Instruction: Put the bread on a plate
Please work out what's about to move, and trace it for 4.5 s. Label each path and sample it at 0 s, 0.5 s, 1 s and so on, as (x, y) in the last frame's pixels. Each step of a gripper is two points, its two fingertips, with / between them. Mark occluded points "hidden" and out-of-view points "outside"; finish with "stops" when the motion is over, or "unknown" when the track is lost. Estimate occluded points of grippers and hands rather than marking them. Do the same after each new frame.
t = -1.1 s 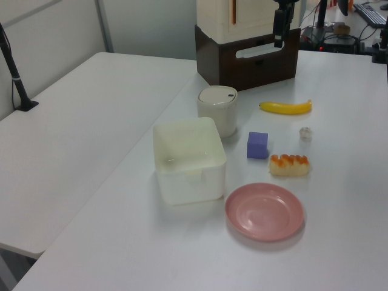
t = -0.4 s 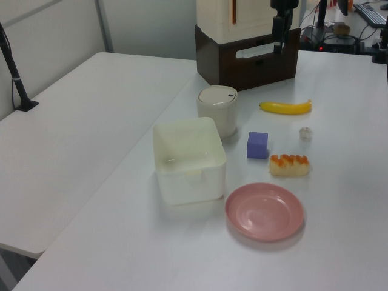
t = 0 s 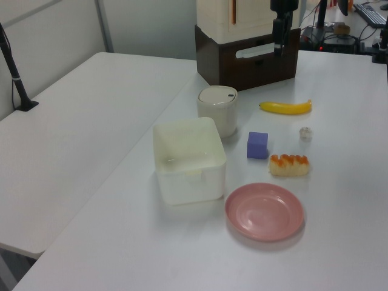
bread with orange topping: (289, 165) (289, 165) (289, 165) (289, 165) (287, 163) (263, 137) (269, 185) (264, 200) stops
gripper: (285, 45)/(278, 56) (278, 72)/(272, 84) (284, 112)/(279, 127) (292, 146)/(291, 166) (291, 161)/(294, 179) (266, 139)/(266, 145) (273, 186)/(272, 195) (269, 176)/(264, 200) (284, 112)/(278, 134) (295, 51)/(288, 64)

